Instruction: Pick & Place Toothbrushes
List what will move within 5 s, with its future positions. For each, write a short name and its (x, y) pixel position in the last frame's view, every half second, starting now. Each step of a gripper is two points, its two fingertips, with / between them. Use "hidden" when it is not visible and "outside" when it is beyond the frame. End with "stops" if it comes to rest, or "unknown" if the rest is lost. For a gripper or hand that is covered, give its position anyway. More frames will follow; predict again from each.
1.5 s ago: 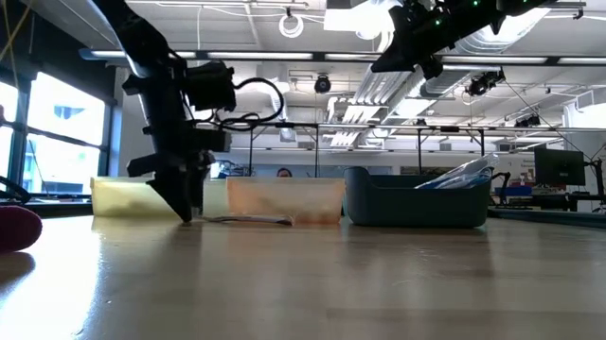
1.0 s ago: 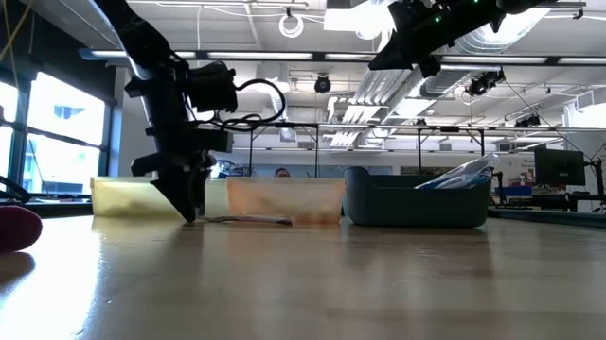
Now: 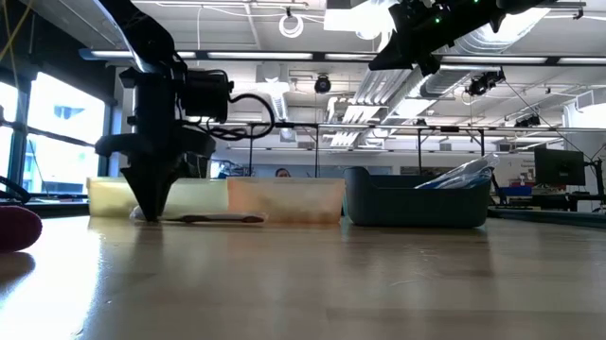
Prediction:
wrapped toothbrush: (199, 217) (206, 204) (214, 192) (200, 167) (186, 143) (177, 152) (170, 176) (169, 186) hidden hidden hidden
robot's left gripper: (131, 229)/(130, 229) (135, 229)/(133, 229) (169, 193)/(168, 193) (158, 139)/(157, 139) (146, 136)/(146, 136) (151, 146)/(151, 147) (133, 183)/(133, 183) (140, 183)/(140, 183) (141, 183)/(141, 184) (143, 183)/(144, 183) (171, 178)/(172, 178)

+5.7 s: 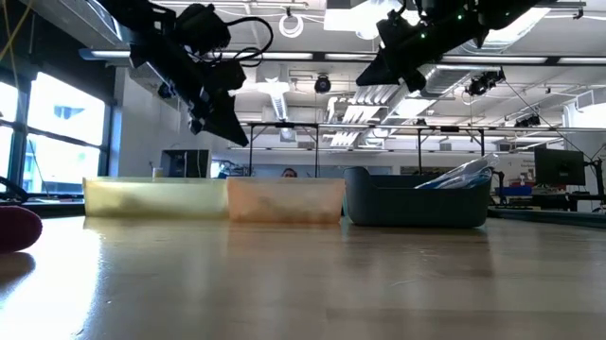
robot's left gripper: (244, 145)/(244, 144) (259, 131)/(259, 131) (277, 108)/(277, 107) (285, 21)/(285, 21) outside (192, 2)/(192, 2) (157, 26)/(157, 26) (141, 25)/(141, 25) (138, 37)/(138, 37) (138, 48)/(138, 48) (129, 70)/(129, 70)
robot's right gripper: (359, 82)/(359, 82) (338, 90)/(338, 90) (308, 84)/(308, 84) (296, 10)/(296, 11) outside outside outside outside outside stops

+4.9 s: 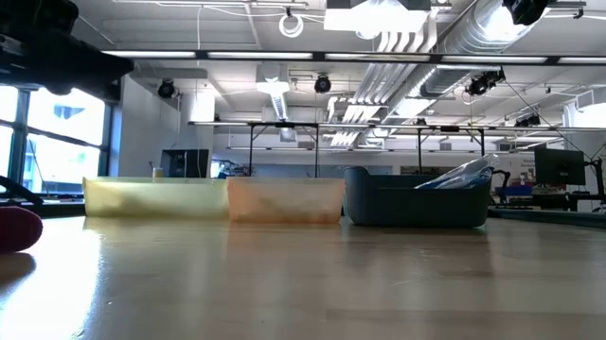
robot's right gripper: outside outside outside outside outside outside (495, 41)/(495, 41) (488, 74)/(488, 74) stops

